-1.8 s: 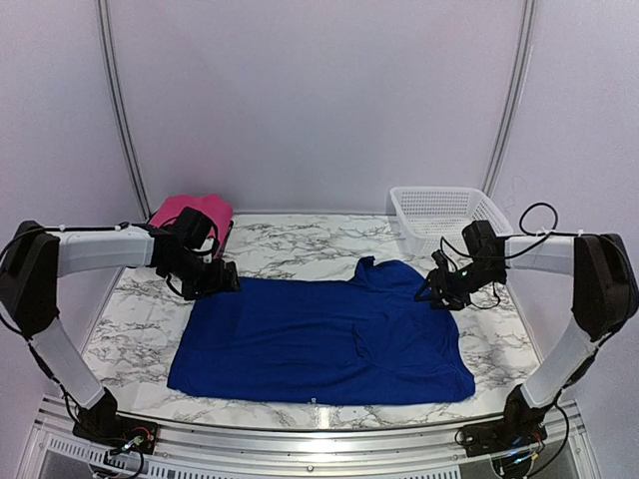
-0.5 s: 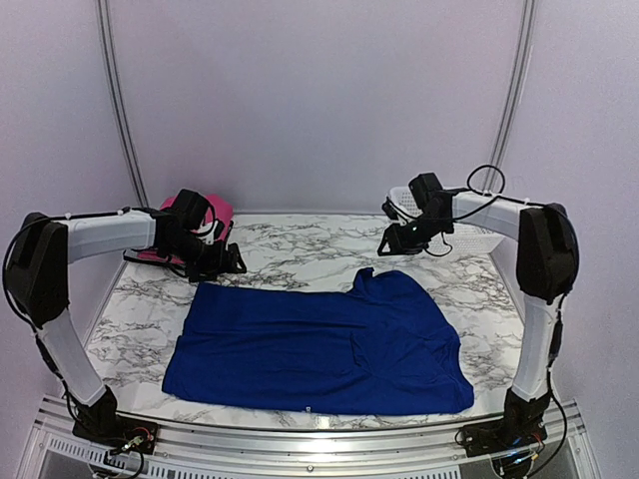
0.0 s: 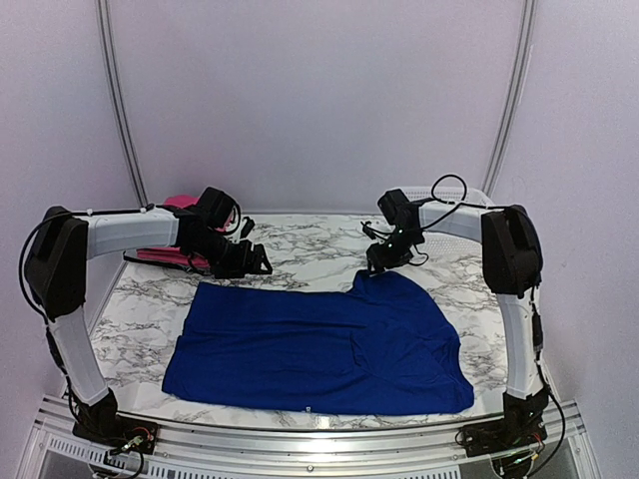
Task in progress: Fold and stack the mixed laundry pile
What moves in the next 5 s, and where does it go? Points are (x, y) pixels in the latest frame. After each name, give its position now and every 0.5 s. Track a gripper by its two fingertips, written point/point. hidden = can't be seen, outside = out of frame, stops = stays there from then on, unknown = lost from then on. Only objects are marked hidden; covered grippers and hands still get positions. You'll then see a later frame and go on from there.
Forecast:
blue printed T-shirt: (321, 348) (321, 348) (321, 346) (321, 345) (321, 345) (321, 345) (321, 345) (320, 338) (319, 333) (318, 341) (320, 336)
robot's left gripper: (245, 276)/(271, 272) (232, 276)/(259, 271) (208, 283)/(235, 277) (196, 280)/(222, 274) (191, 281)/(216, 276) (193, 289)/(214, 287) (201, 282)/(211, 281) (204, 277)/(204, 277) (196, 258)/(196, 258) (186, 288)/(186, 288) (197, 301)/(197, 301)
robot's right gripper: (369, 273)/(385, 268) (379, 276)/(379, 276) (392, 239)/(392, 239) (395, 269)/(406, 269) (401, 282)/(416, 281) (403, 279)/(403, 279) (401, 274)/(401, 274) (402, 264)/(402, 264) (409, 245)/(409, 245) (421, 288)/(421, 288) (410, 302)/(410, 302)

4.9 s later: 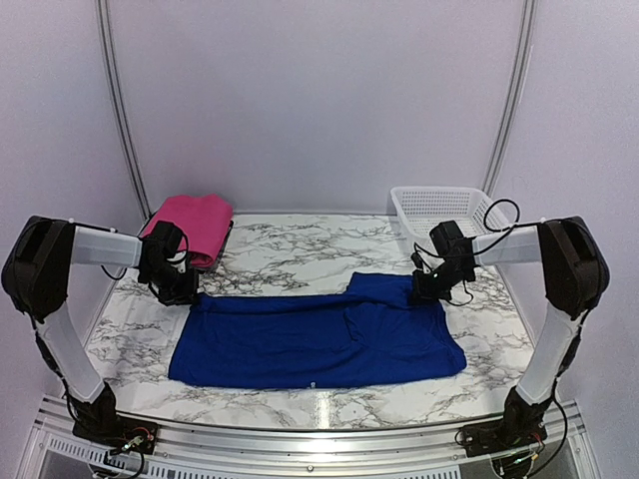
robot's left gripper: (197, 301)/(197, 301) (190, 267)/(190, 267) (180, 286)/(180, 286) (183, 318)/(183, 318) (171, 285)/(193, 279) (281, 254)/(302, 255) (289, 273)/(310, 274) (285, 274)/(307, 275) (281, 276)/(302, 277) (276, 281)/(298, 283) (270, 285)/(291, 287)
robot's right gripper: (410, 302)/(410, 302) (419, 266)/(419, 266) (429, 290)/(429, 290) (427, 324)/(427, 324) (426, 286)/(441, 289) (421, 286)/(434, 290) (417, 283)/(428, 287) (415, 294)/(425, 297) (423, 278)/(423, 278) (419, 321)/(419, 321) (420, 351)/(429, 356)

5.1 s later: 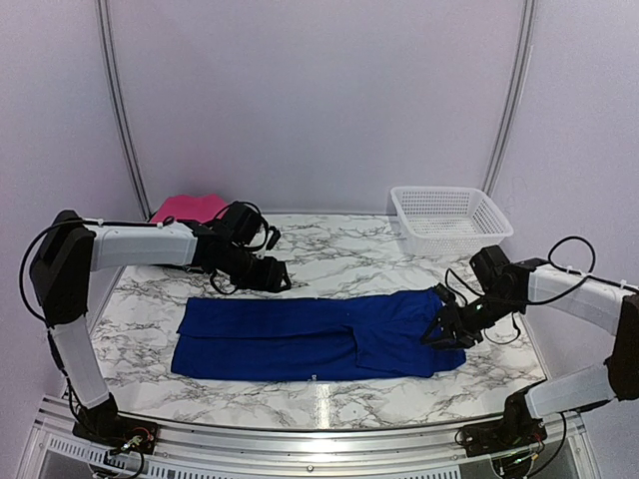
blue printed T-shirt: (318, 338) (318, 338) (307, 329) (290, 313) (290, 312) (274, 315) (278, 325) (288, 323) (313, 317) stops
robot's left gripper: (267, 285)/(290, 287) (236, 295)/(269, 298) (205, 308)/(239, 301) (208, 290)/(231, 292) (210, 318)/(223, 321) (231, 370)/(243, 373) (236, 345)/(250, 349) (261, 362)/(269, 367) (286, 346)/(309, 358) (229, 378)/(253, 380) (233, 398)/(250, 396)
robot's right gripper: (421, 341)/(433, 346) (396, 327)/(406, 331) (375, 327)/(385, 329) (372, 280)/(385, 280) (369, 299)/(380, 300) (345, 257)/(357, 256) (328, 268)/(340, 267) (324, 289)/(335, 289) (344, 267)/(356, 267) (373, 369)/(385, 370) (366, 390)/(380, 394)

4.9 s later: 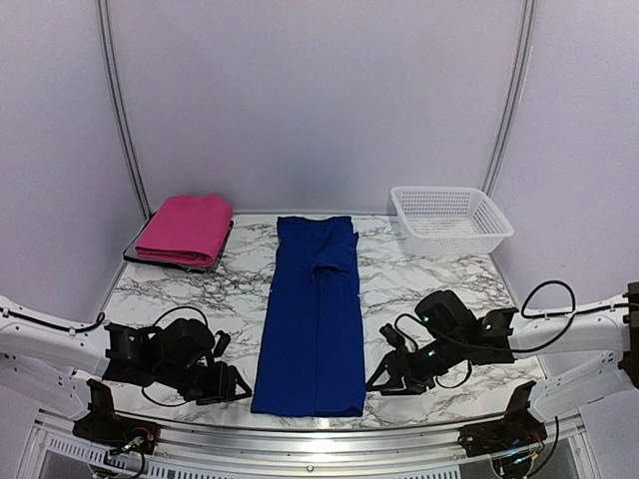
blue printed T-shirt: (313, 317) (313, 317) (313, 317) (313, 322) (313, 298) (315, 286) (316, 279) (316, 279) (316, 279) (316, 297) (315, 309)
robot's left gripper: (233, 397)/(251, 394) (243, 410)/(256, 408) (252, 413)/(259, 411) (256, 418)/(256, 418) (263, 343)/(263, 343) (274, 286)/(274, 286) (277, 279)/(277, 279) (267, 277)/(272, 274) (279, 283)/(290, 280) (278, 330)/(285, 329) (266, 352)/(279, 350)
robot's right gripper: (367, 388)/(381, 392) (352, 402)/(366, 406) (358, 406)/(359, 406) (361, 396)/(361, 396) (362, 338)/(362, 338) (360, 288)/(360, 288) (358, 271)/(358, 271) (352, 265)/(358, 272) (341, 272)/(350, 278) (343, 328)/(350, 332) (361, 265)/(372, 272)

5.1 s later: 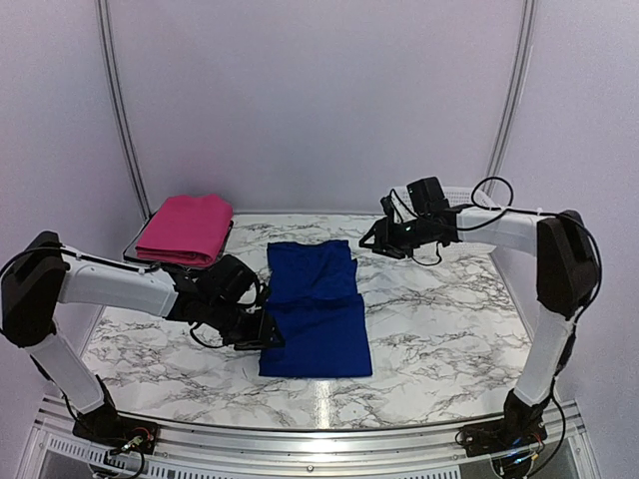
blue printed T-shirt: (315, 311) (315, 311) (315, 311) (315, 311) (316, 309) (318, 307) (318, 307) (318, 308) (316, 312) (313, 316) (311, 324)
robot's left gripper: (268, 347)/(284, 345) (274, 333)/(292, 329) (271, 330)/(288, 326) (269, 333)/(286, 329) (264, 329)/(284, 325) (252, 333)/(272, 329) (246, 359)/(263, 355) (265, 367)/(272, 365) (263, 373)/(263, 373) (260, 378)/(260, 378) (256, 386)/(256, 386)
robot's right gripper: (360, 245)/(372, 251) (354, 260)/(366, 263) (355, 265)/(355, 265) (331, 259)/(331, 259) (319, 285)/(325, 285) (335, 246)/(346, 250) (376, 355)/(388, 359) (359, 361)/(368, 366) (364, 368)/(372, 373) (356, 382)/(363, 385) (364, 386)/(364, 386)

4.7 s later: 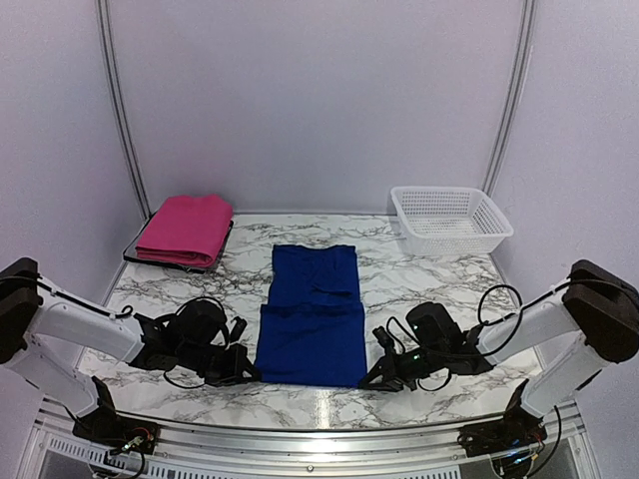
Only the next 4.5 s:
blue printed T-shirt: (313, 317) (310, 330) (307, 315) (307, 318) (307, 321) (308, 319) (308, 312) stops
robot's left gripper: (260, 378)/(260, 378) (250, 381)/(250, 381) (254, 312)/(254, 312) (264, 336)/(264, 336) (260, 319)/(260, 319) (259, 282)/(259, 282) (264, 276)/(264, 276) (242, 271)/(267, 258) (247, 282)/(271, 272) (256, 290)/(276, 281)
robot's right gripper: (360, 385)/(360, 385) (371, 382)/(371, 382) (363, 302)/(363, 302) (357, 325)/(357, 325) (357, 322)/(357, 322) (354, 281)/(354, 281) (350, 269)/(350, 269) (368, 248)/(376, 254) (344, 258)/(358, 261) (342, 272)/(352, 273)

